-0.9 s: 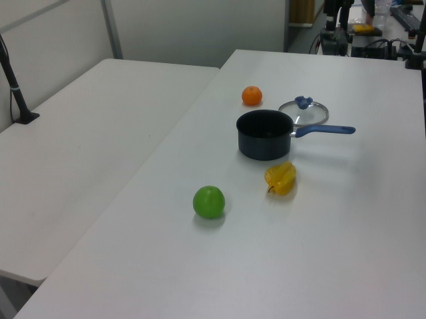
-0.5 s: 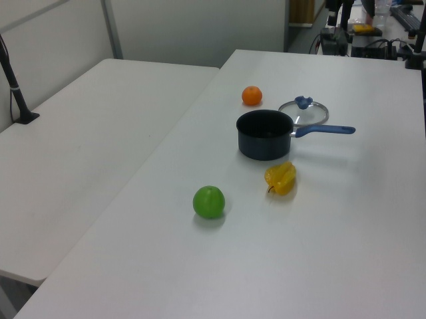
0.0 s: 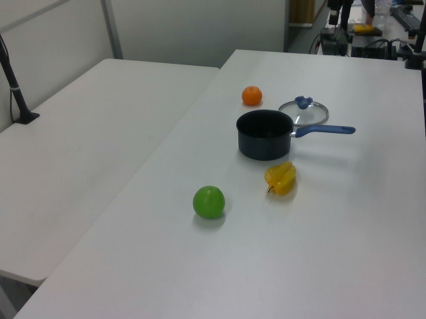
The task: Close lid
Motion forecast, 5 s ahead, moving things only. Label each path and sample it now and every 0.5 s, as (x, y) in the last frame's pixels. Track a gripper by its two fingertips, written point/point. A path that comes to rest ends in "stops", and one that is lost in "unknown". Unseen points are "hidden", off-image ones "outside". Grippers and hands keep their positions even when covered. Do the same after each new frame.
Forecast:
glass lid with blue knob: (304, 112) (304, 112) (304, 112) (304, 112) (304, 112) (304, 112) (303, 112) (303, 112) (302, 111) (305, 101) (300, 84)
gripper: (344, 19)/(333, 25) (348, 15)/(340, 20) (348, 18)/(339, 25) (340, 38)/(332, 47) (315, 75)/(308, 86) (307, 90)/(302, 102) (306, 92)/(301, 103) (306, 97)/(302, 107) (305, 99)/(302, 107) (309, 88)/(306, 96) (306, 67)/(301, 74)

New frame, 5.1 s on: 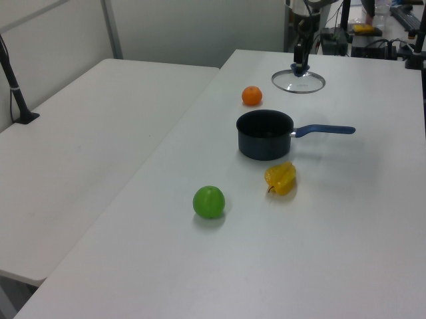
glass lid with blue knob: (298, 80) (282, 92) (274, 107) (270, 119) (268, 120) (267, 121) (265, 123) stops
gripper: (303, 67)/(299, 74) (286, 78)/(281, 86) (279, 91)/(274, 99) (274, 102)/(268, 112) (272, 103)/(266, 112) (271, 104)/(266, 114) (268, 107)/(263, 116) (268, 108)/(262, 118) (274, 83)/(263, 96) (316, 46)/(304, 54) (322, 45)/(311, 54)

